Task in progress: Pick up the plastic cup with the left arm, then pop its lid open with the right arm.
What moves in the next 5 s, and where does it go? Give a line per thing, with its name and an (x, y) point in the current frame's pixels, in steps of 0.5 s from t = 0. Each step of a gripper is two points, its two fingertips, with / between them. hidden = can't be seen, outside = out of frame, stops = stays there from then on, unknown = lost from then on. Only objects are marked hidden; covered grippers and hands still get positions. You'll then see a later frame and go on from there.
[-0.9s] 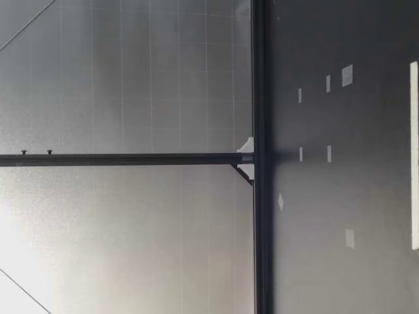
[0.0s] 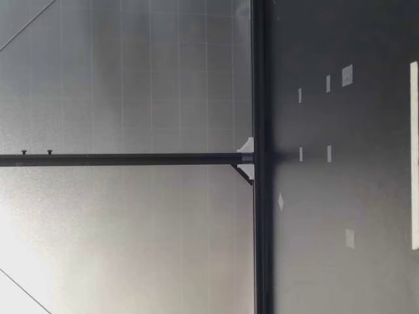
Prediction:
left gripper: outside outside (326, 291)/(347, 312) (375, 280)/(395, 304) outside outside outside outside outside outside (326, 195)/(348, 203)
right gripper: outside (251, 47)/(242, 51) (369, 105)/(355, 109) outside outside outside outside outside outside outside (317, 78)/(327, 73)

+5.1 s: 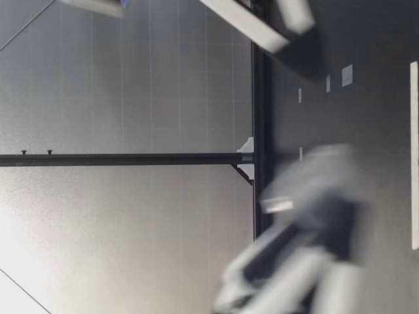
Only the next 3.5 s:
translucent plastic cup with lid: (314, 188) (146, 214) (155, 198) (165, 193) (175, 188) (176, 186) (178, 185) (181, 184)
left gripper: (326, 195)/(348, 203) (170, 211)/(175, 210) (177, 189)/(183, 187) (186, 180)/(192, 177) (195, 177)/(203, 174) (194, 175)/(203, 172) (196, 174)/(205, 171) (199, 174)/(207, 170)
right gripper: (317, 78)/(327, 73) (159, 97)/(239, 110) (104, 135)/(189, 154) (48, 111)/(119, 140) (33, 62)/(60, 99) (134, 71)/(136, 103) (143, 72)/(145, 103) (153, 75)/(154, 105)

